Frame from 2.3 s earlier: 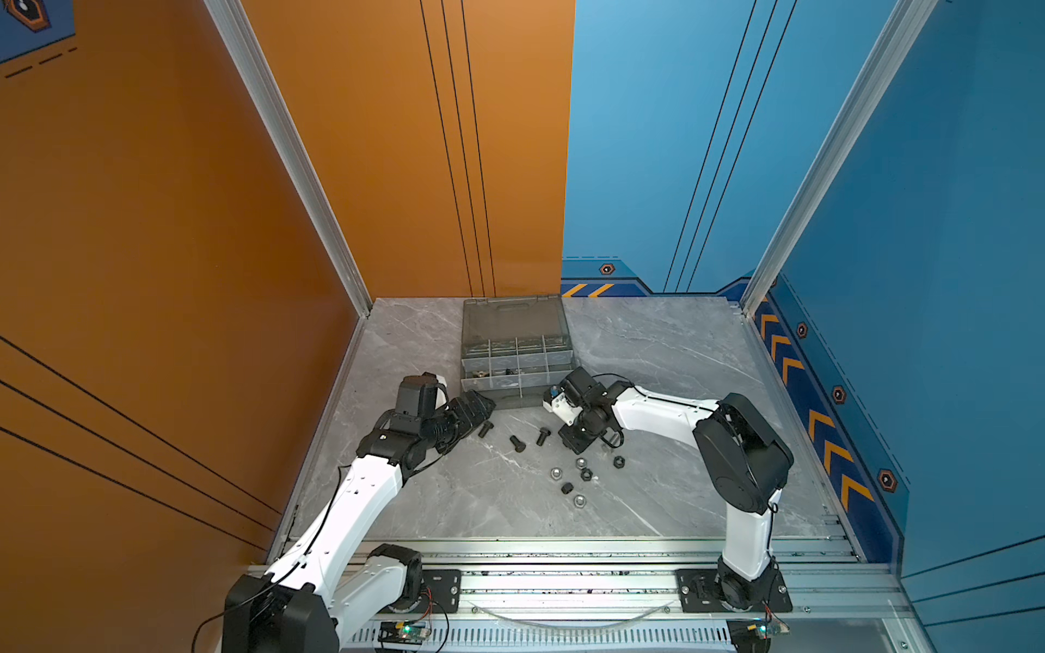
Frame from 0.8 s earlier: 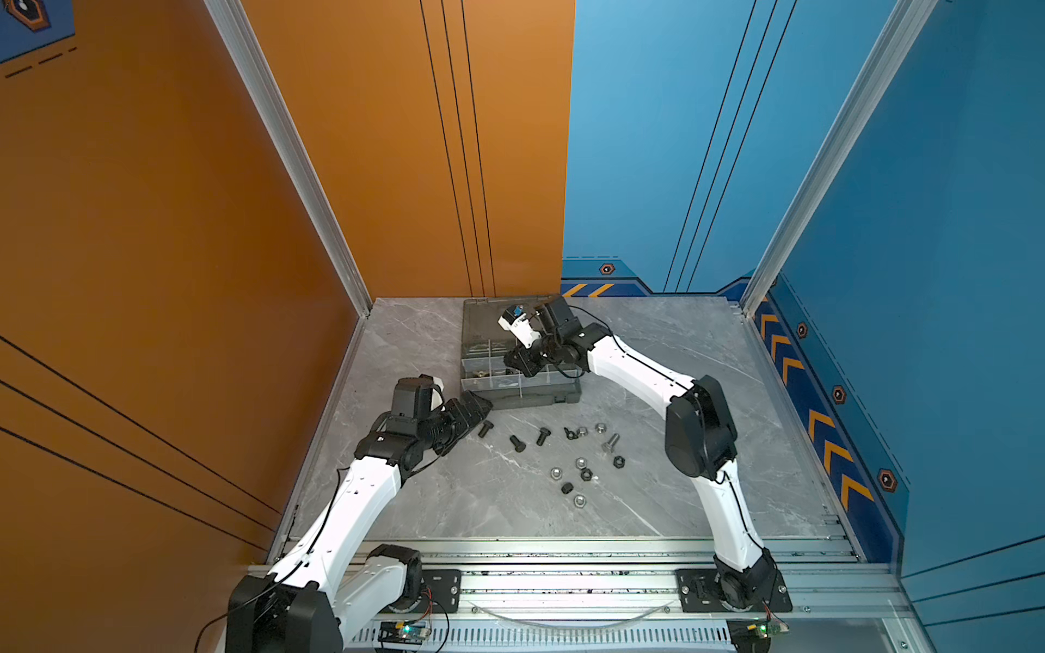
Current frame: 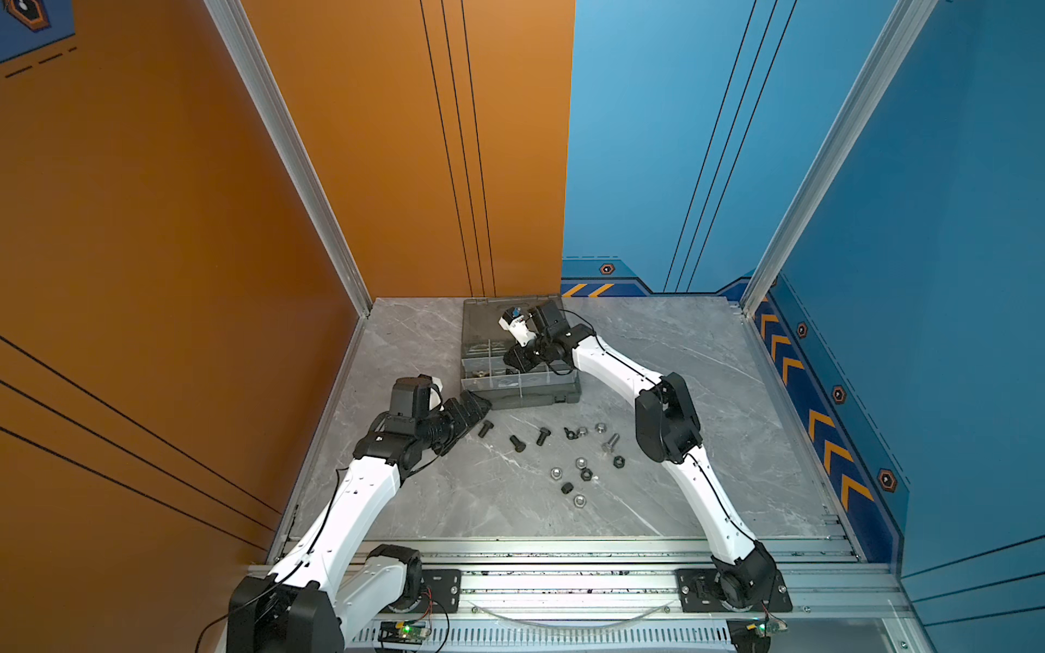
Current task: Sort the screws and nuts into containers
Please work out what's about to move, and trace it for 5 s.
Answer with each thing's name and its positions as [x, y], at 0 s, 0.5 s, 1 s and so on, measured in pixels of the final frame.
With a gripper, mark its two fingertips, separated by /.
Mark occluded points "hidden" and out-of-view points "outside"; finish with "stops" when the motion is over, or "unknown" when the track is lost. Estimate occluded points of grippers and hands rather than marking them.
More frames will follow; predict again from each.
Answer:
black wing nut: [570, 433] [570, 433] [570, 433] [570, 433] [570, 433] [570, 433] [570, 433] [567, 430] [553, 409] [522, 361] [508, 358]
robot's right gripper: [505, 360]/[509, 358] [508, 362]/[515, 357] [533, 373]/[543, 366] [572, 427]/[581, 416] [568, 436]/[576, 425] [563, 435]/[569, 426] [563, 433]/[566, 428] [563, 429]/[563, 428] [546, 403]/[546, 403] [518, 345]/[518, 345] [507, 349]/[508, 349]

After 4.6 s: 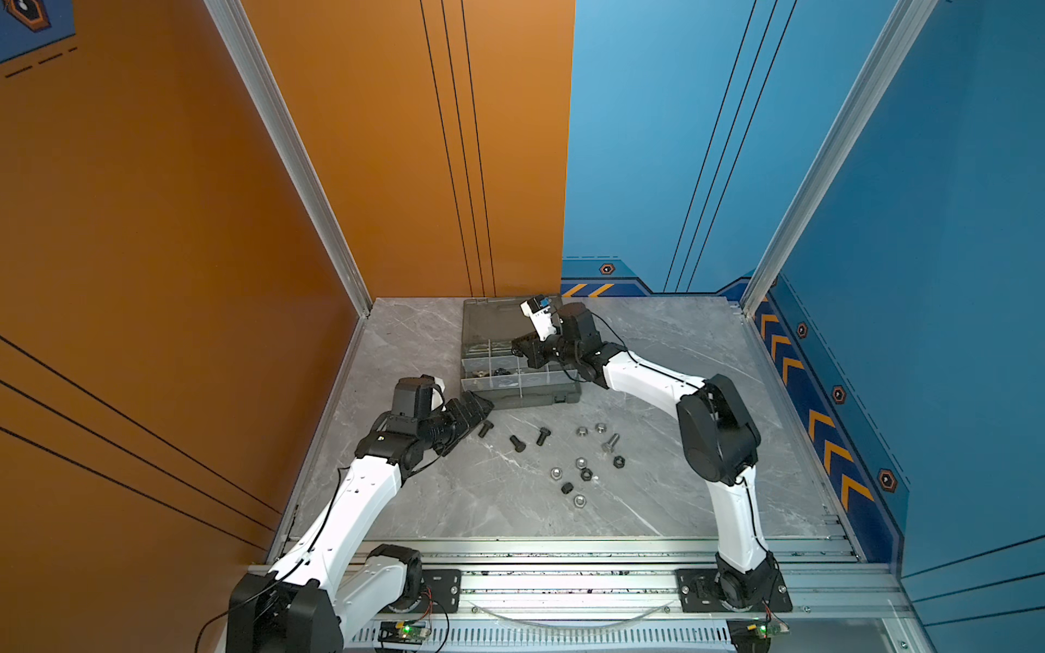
black wing nut: [516, 351] [507, 360] [505, 368] stops
robot's left gripper: [466, 430]/[492, 406] [465, 430]/[491, 405] [465, 429]/[490, 405] [464, 430]/[490, 405] [458, 443]/[489, 420] [464, 442]/[499, 424] stops
robot's right gripper: [514, 342]/[515, 342] [505, 350]/[506, 350] [505, 358]/[506, 358] [505, 363]/[511, 360] [508, 356]/[516, 352] [526, 360]/[534, 353] [554, 402]/[562, 393] [565, 418]/[575, 408] [566, 423]/[578, 410] [564, 426]/[577, 411] [570, 440]/[583, 423]

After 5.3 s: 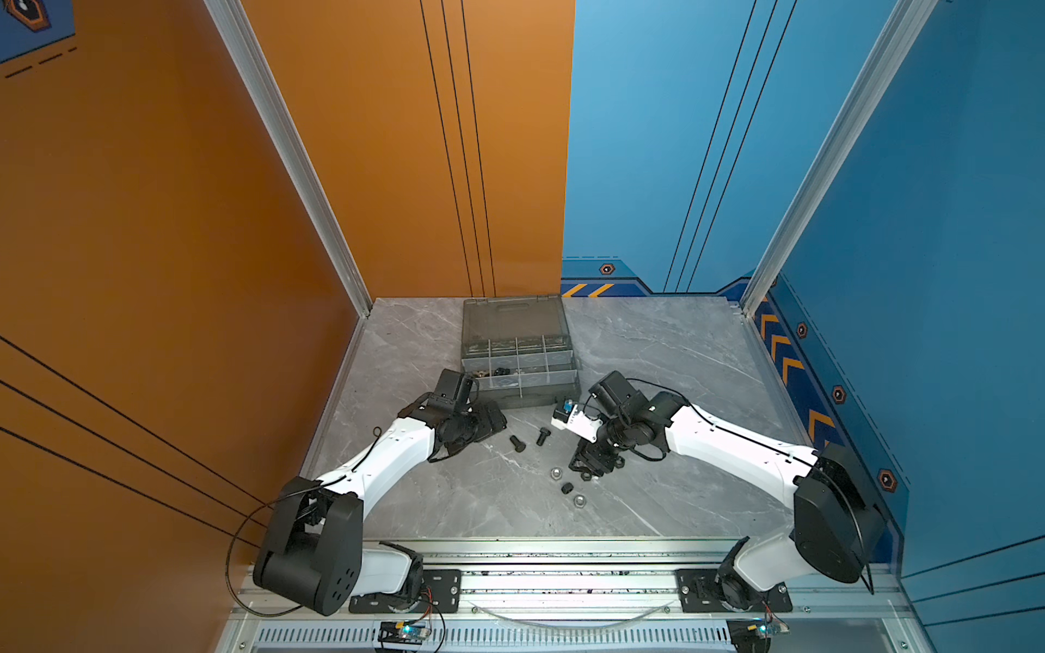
black hex nut: [567, 488] [567, 488] [567, 488] [567, 488] [566, 489] [564, 484] [563, 418] [536, 364] stops
robot's right gripper: [571, 468]/[580, 448] [571, 494]/[575, 472] [570, 497]/[573, 476] [569, 502]/[572, 481] [565, 498]/[568, 482] [566, 490]/[566, 485] [556, 418]/[558, 414] [532, 360]/[534, 357] [529, 357]/[532, 354] [526, 366]/[535, 358] [544, 353]/[559, 342]

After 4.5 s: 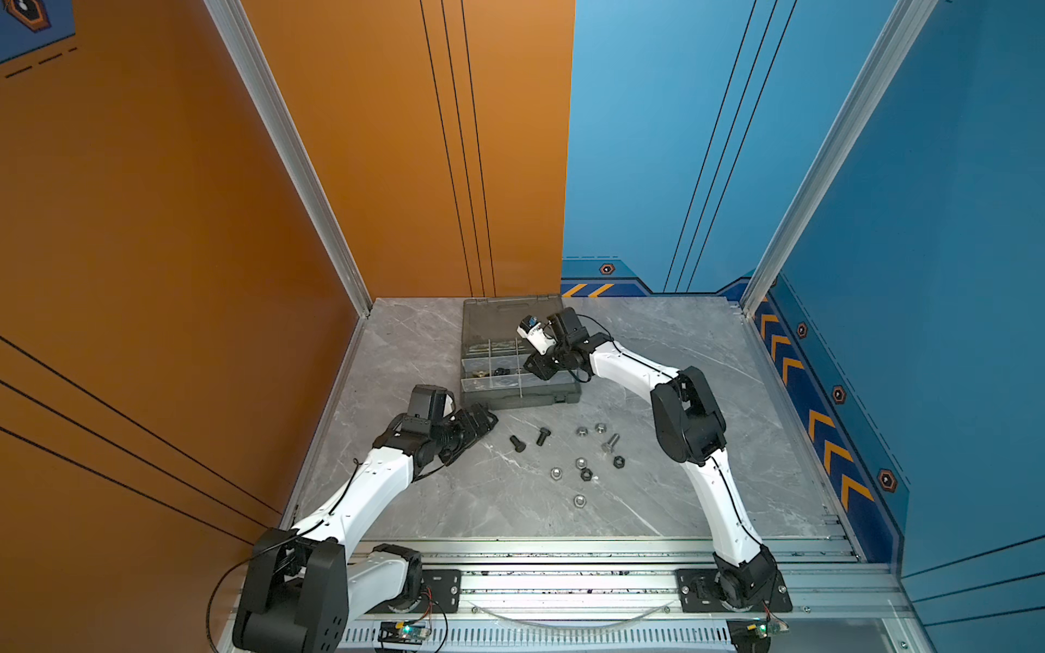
black hex nut: [586, 473] [586, 473] [586, 473] [586, 473] hidden hidden [581, 477] [581, 467] [579, 429] [557, 371] [532, 359]
robot's right gripper: [526, 366]/[535, 358] [544, 353]/[559, 342] [581, 411]/[599, 400] [580, 465]/[598, 450] [576, 483]/[593, 467] [580, 485]/[596, 470] [581, 483]/[595, 470] [585, 478]/[590, 474] [582, 456]/[587, 452] [556, 368]/[561, 365] [531, 355]/[537, 352]

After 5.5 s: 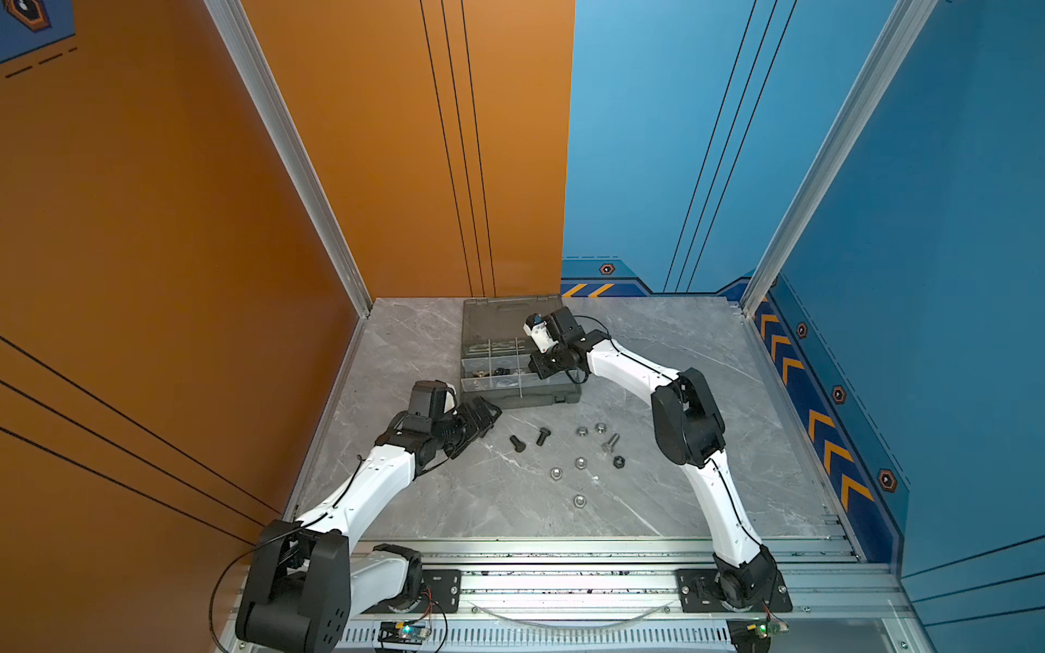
black hex nut: [619, 462] [619, 462] [619, 462] [619, 462] [619, 462] [619, 462] [619, 462] [619, 462] [617, 459] [616, 457] [599, 424]
robot's right gripper: [532, 366]/[537, 363] [533, 366]/[546, 359] [575, 386]/[592, 377] [613, 437]/[634, 430] [614, 454]/[635, 449] [610, 464]/[632, 461] [611, 460]/[631, 459] [613, 463]/[626, 463] [612, 463]/[625, 462] [616, 461]/[623, 461] [594, 417]/[602, 416]

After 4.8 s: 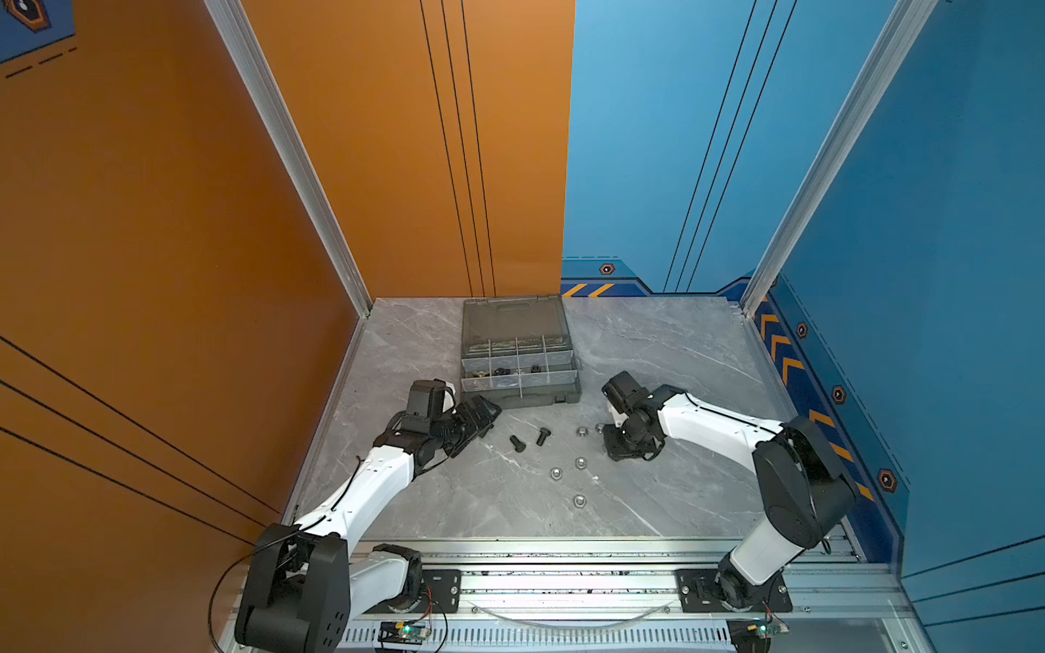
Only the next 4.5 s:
black hex nut: [616, 455] [574, 387] [542, 354] [533, 362] [537, 367] stops
robot's right gripper: [611, 453]/[619, 453] [572, 369]/[578, 367] [534, 340]/[539, 338] [532, 360]/[537, 359] [530, 361]/[539, 359] [537, 353]/[549, 350] [560, 364]/[573, 357] [586, 397]/[600, 388] [588, 424]/[600, 412] [585, 440]/[595, 426]

